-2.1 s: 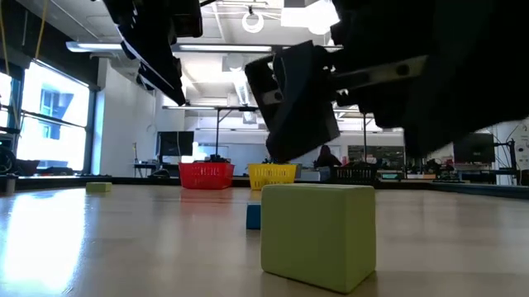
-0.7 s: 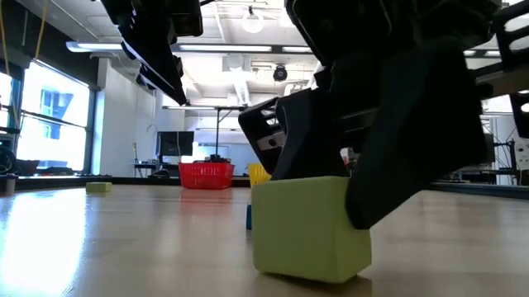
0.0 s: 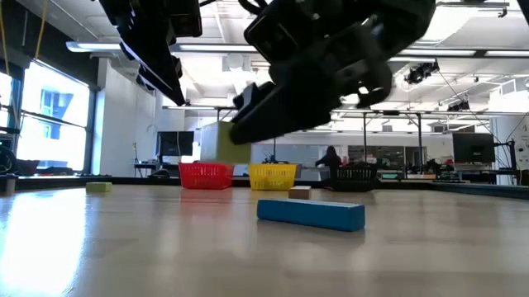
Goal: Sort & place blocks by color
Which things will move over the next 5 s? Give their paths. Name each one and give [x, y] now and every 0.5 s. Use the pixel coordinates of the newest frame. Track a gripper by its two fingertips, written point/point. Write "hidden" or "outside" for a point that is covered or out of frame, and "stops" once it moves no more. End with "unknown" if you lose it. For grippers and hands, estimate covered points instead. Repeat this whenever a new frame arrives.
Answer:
green cube: [226, 143] [238, 125] [259, 136] [280, 146] [280, 155] hidden hidden hidden hidden hidden hidden
blue block: hidden hidden hidden hidden hidden hidden hidden hidden hidden [116, 168] [231, 116]
robot's left gripper: [184, 104]/[180, 92] [179, 108]/[174, 99] [161, 112]/[152, 106] [129, 111]/[111, 102] [78, 102]/[47, 82] [16, 93]/outside outside outside outside [111, 187]/[102, 193] [225, 140]/[224, 142]
robot's right gripper: [231, 138]/[221, 142] [238, 123]/[238, 121] [266, 135]/[269, 133] [276, 144]/[281, 145] [275, 153]/[283, 154] [269, 146]/[278, 150] [263, 114]/[271, 120] [261, 107]/[269, 115] [272, 91]/[275, 99] [285, 80]/[279, 92] [294, 60]/[279, 71]

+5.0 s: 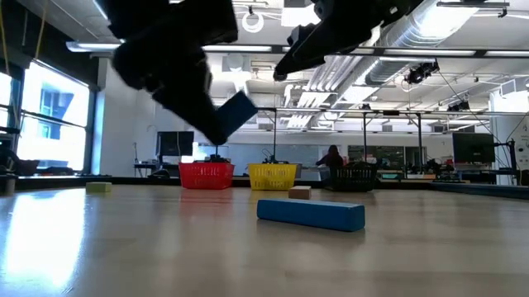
blue block: [231, 116] [279, 77] [294, 62] [298, 81] [311, 113] [328, 130] [342, 144] [345, 158] hidden hidden hidden
robot's left gripper: [225, 140]/[224, 142] [275, 107]/[277, 107] [292, 90]/[296, 88] [287, 102]/[294, 99] [276, 118]/[289, 114] [276, 118]/[289, 114] [276, 118]/[289, 113] [277, 119]/[289, 113] [274, 121]/[287, 116] [274, 121]/[286, 117] [262, 131]/[273, 129]
robot's right gripper: [294, 60]/[279, 71] [294, 56]/[277, 67] [289, 62]/[277, 70] [285, 77]/[281, 81] [307, 118]/[308, 117] [322, 134]/[326, 133] [335, 142]/[339, 143] [338, 160]/[343, 163] [335, 163]/[343, 166] [333, 142]/[343, 147] [332, 130]/[338, 136]

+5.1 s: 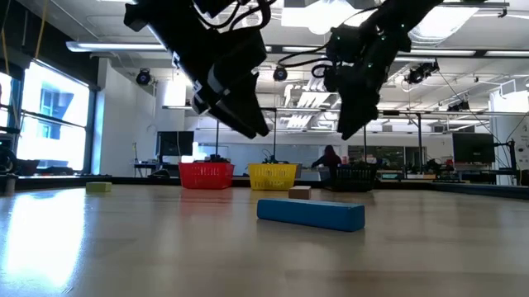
pale orange block: hidden hidden hidden hidden hidden hidden hidden hidden hidden [393, 91] [347, 84]
robot's left gripper: [257, 135]/[267, 134] [247, 142]/[258, 142] [247, 142]/[257, 141] [247, 142]/[258, 141] [247, 142]/[258, 141] [247, 142]/[258, 141] [247, 142]/[259, 141] [247, 142]/[259, 141] [256, 136]/[268, 134] [291, 112]/[305, 98] [310, 88]/[324, 67]
robot's right gripper: [338, 132]/[343, 138] [392, 128]/[387, 137] outside/[496, 120] outside outside outside outside outside outside [398, 105]/[389, 103] [345, 96]/[342, 89]

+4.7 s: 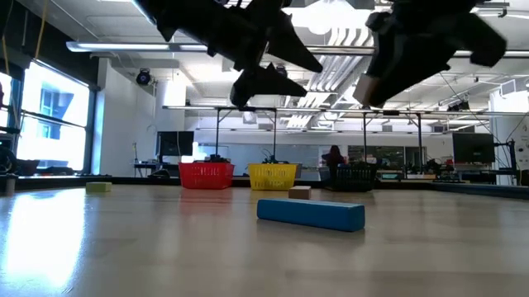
pale orange block: [369, 90] [326, 79] [321, 78] [315, 74] [308, 77] [293, 100] [260, 128] [227, 149] hidden hidden hidden
robot's left gripper: [307, 94]/[320, 75] [313, 82]/[326, 60] [309, 86]/[323, 66] [310, 86]/[324, 66] [311, 83]/[322, 68] [303, 92]/[310, 86] [258, 131]/[265, 131] [219, 147]/[225, 149] [203, 158]/[210, 160] [202, 159]/[213, 162] [210, 151]/[223, 152]
robot's right gripper: [370, 102]/[364, 97] [328, 91]/[325, 85] [319, 87]/[317, 80] [312, 80]/[311, 74] [308, 78]/[307, 72] [306, 86]/[304, 75] [302, 98]/[301, 90] [290, 92]/[292, 100] [280, 97]/[286, 112] [283, 108]/[292, 130] [271, 112]/[282, 138]

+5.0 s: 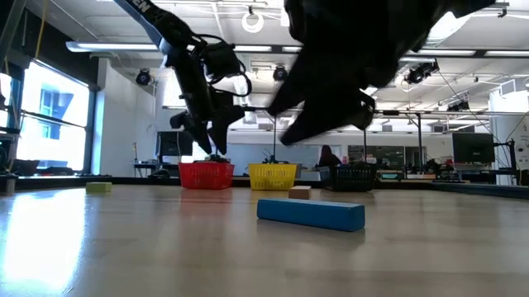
long blue block: [311, 214] [311, 214] [311, 214] [313, 207] [322, 182] [328, 139] [337, 146] [345, 153] [346, 160] hidden hidden
robot's left gripper: [210, 151]/[223, 152] [207, 134]/[218, 136] [205, 126]/[216, 129] [193, 125]/[202, 131] [176, 130]/[183, 135] [151, 150]/[154, 157] [149, 143]/[151, 147] [140, 123]/[140, 123] [116, 141]/[109, 140] [106, 161]/[96, 162] [112, 161]/[102, 163]
robot's right gripper: [271, 112]/[282, 138] [281, 178]/[293, 189] [283, 213]/[296, 217] [306, 225]/[311, 222] [308, 187]/[311, 186] [319, 143]/[322, 142] [334, 137]/[337, 136] [338, 151]/[341, 151] [337, 161]/[342, 159] [334, 159]/[341, 157] [332, 141]/[339, 140]

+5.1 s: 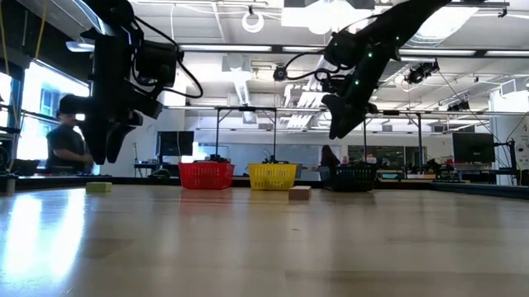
flat green block: [99, 187] [99, 187] [99, 187] [99, 187] [102, 186] [174, 167] [232, 125] [251, 99] [261, 131] [263, 148] hidden
robot's left gripper: [112, 161]/[102, 163] [105, 171]/[95, 173] [100, 188]/[90, 192] [99, 191]/[91, 193] [101, 190]/[96, 191] [173, 172]/[172, 172] [234, 133]/[236, 132] [252, 103]/[255, 103] [261, 133]/[265, 133] [261, 151]/[266, 152] [251, 154]/[262, 154]
robot's right gripper: [331, 139]/[338, 138] [329, 136]/[336, 135] [328, 136]/[335, 136] [324, 135]/[331, 137] [325, 136]/[330, 138] [324, 132]/[328, 135] [307, 118]/[310, 122] [301, 114]/[305, 119] [301, 115]/[305, 119] [302, 115]/[305, 119] [294, 109]/[295, 111]

